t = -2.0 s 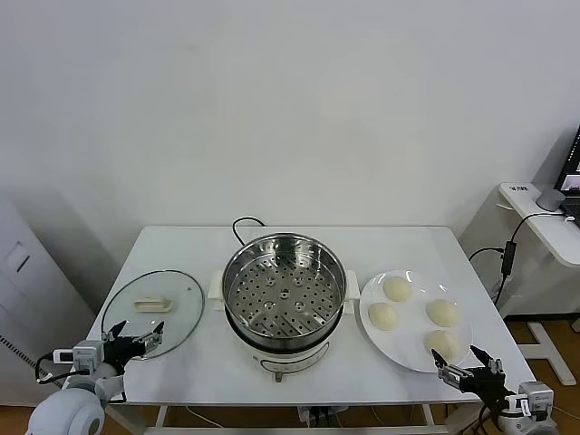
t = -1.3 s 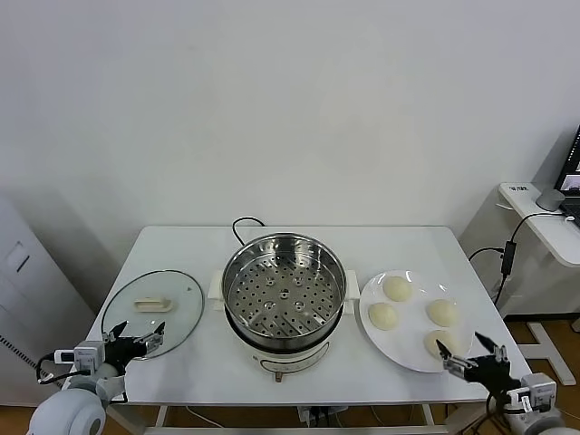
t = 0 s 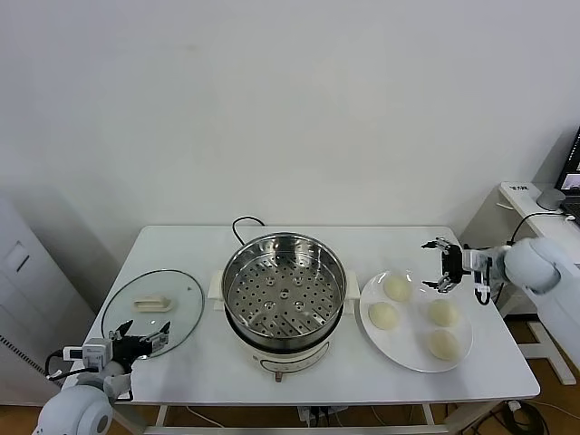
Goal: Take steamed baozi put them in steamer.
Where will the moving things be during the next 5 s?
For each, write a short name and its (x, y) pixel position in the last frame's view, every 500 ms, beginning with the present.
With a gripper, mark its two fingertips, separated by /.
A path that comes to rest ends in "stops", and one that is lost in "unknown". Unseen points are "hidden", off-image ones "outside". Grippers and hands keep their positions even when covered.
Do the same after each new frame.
white baozi: (398, 288) (398, 288) (398, 288) (398, 288) (397, 284) (392, 255) (360, 228) (310, 226) (286, 245) (285, 265) (284, 266)
robot's left gripper: (146, 322)/(181, 323) (147, 321)/(182, 322) (146, 323)/(181, 323) (149, 323)/(184, 324) (150, 324)/(185, 324) (152, 325)/(187, 326) (152, 327)/(187, 328) stops
robot's right gripper: (424, 254)/(425, 286) (410, 264)/(419, 293) (403, 276)/(412, 303) (399, 283)/(405, 306) (402, 286)/(406, 300) (392, 248)/(398, 262) (325, 205)/(337, 218) (287, 227)/(303, 235) (284, 259)/(300, 263) (283, 272)/(300, 276) (277, 269)/(306, 276)

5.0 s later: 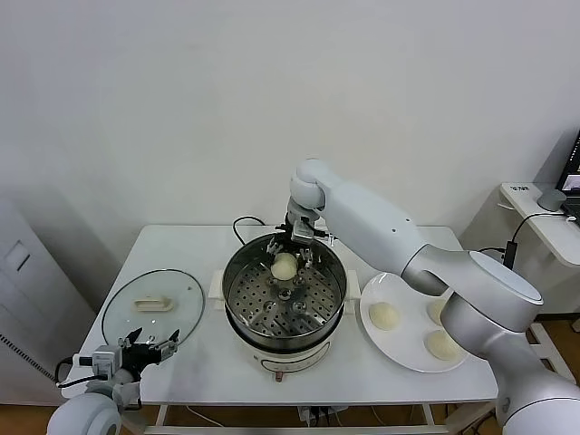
white baozi: (383, 315) (383, 315) (383, 315) (383, 315) (383, 315) (383, 315) (384, 314) (385, 312) (381, 276) (348, 244) (294, 247)
robot's right gripper: (277, 269)/(306, 276) (298, 241)/(330, 253) (352, 243)/(383, 263) (384, 262)/(402, 290) (389, 285)/(403, 313) (386, 299)/(397, 327) (386, 310)/(393, 327) (391, 305)/(397, 320) (385, 260)/(391, 275) (342, 231)/(346, 248) (283, 247)/(284, 264)

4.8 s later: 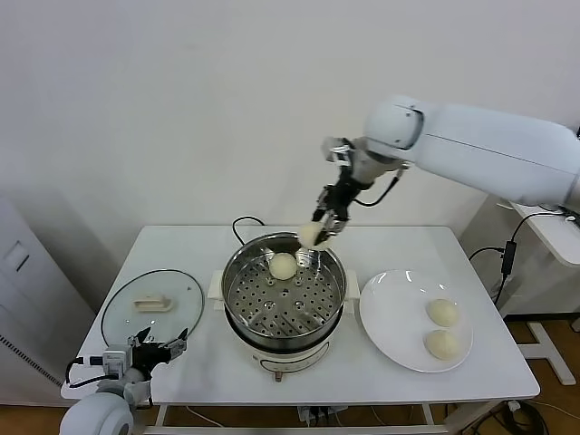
white baozi: (313, 236) (266, 264) (260, 277) (254, 289) stops
white baozi: (442, 344) (442, 344) (442, 344) (442, 344) (442, 344) (442, 344) (442, 344) (442, 344) (442, 344) (442, 344) (430, 318)
robot's right gripper: (302, 234)/(304, 250) (270, 264)/(270, 281) (264, 281)/(263, 297) (264, 273)/(263, 301) (324, 248)/(328, 280) (407, 270)/(416, 302) (432, 299)/(445, 331) (440, 318)/(454, 349) (443, 330)/(456, 358) (444, 339)/(452, 357) (434, 308)/(441, 325)

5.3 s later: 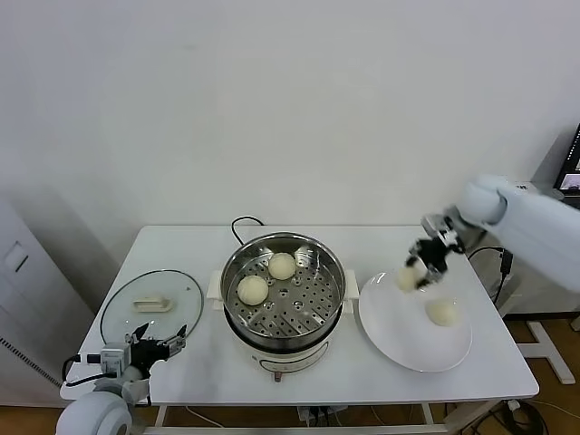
white baozi: (411, 277) (328, 249) (290, 279) (282, 308) (282, 317) stops
robot's right gripper: (396, 259)/(405, 276) (311, 241)/(328, 256) (278, 289)/(300, 296) (275, 313)/(297, 314) (275, 323)/(300, 322) (275, 296)/(312, 299) (346, 245)/(377, 265) (419, 249)/(442, 276) (439, 272)/(457, 300) (442, 286)/(457, 314) (440, 298)/(453, 326)

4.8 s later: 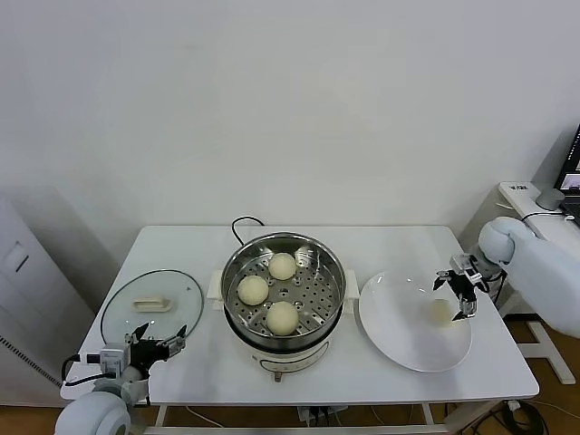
white baozi: (443, 313) (441, 311) (438, 290) (418, 263) (369, 242) (331, 255) (320, 273) (316, 284) (314, 288) stops
robot's left gripper: (161, 325)/(197, 326) (161, 325)/(196, 327) (160, 325)/(196, 327) (163, 325)/(198, 327) (162, 326)/(198, 328) (161, 325)/(197, 326) (160, 325)/(196, 326) (159, 326)/(195, 327) (158, 326)/(193, 327) (154, 319)/(190, 318) (153, 309)/(189, 309)
robot's right gripper: (441, 295)/(456, 323) (439, 302)/(448, 322) (443, 294)/(450, 309) (418, 250)/(424, 266) (364, 233)/(368, 250) (334, 253)/(336, 269) (325, 270)/(327, 286) (321, 279)/(323, 298) (319, 260)/(320, 291) (324, 215)/(313, 242) (364, 190)/(342, 207)

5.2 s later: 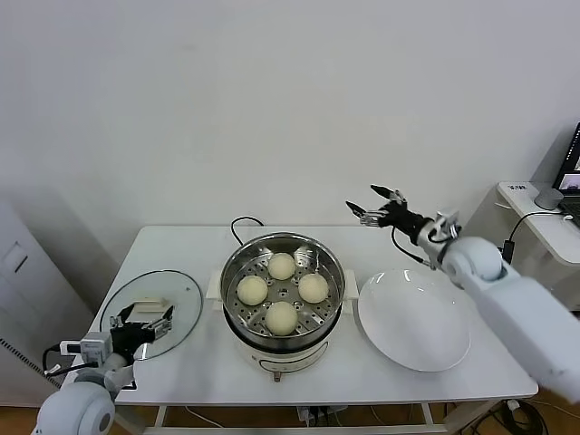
glass lid with cream handle: (152, 314) (152, 314) (152, 314) (152, 314) (152, 313) (151, 311) (147, 301) (137, 281) (144, 259) (178, 260) (208, 265)
robot's left gripper: (146, 305)/(183, 307) (129, 290)/(165, 303) (136, 288)/(159, 309) (143, 291)/(156, 312) (151, 284)/(160, 303) (158, 279)/(163, 293) (155, 279)/(157, 281) (144, 257)/(144, 259) (151, 231)/(151, 232) (188, 232)/(188, 233) (226, 237)/(226, 239)
robot's right gripper: (386, 194)/(361, 207) (436, 239)/(406, 244) (452, 269)/(421, 270) (454, 277)/(422, 278) (453, 280)/(421, 281) (451, 278)/(420, 279) (451, 277)/(419, 278) (453, 271)/(422, 272) (455, 265)/(423, 267) (457, 262)/(425, 264) (461, 264)/(429, 265)

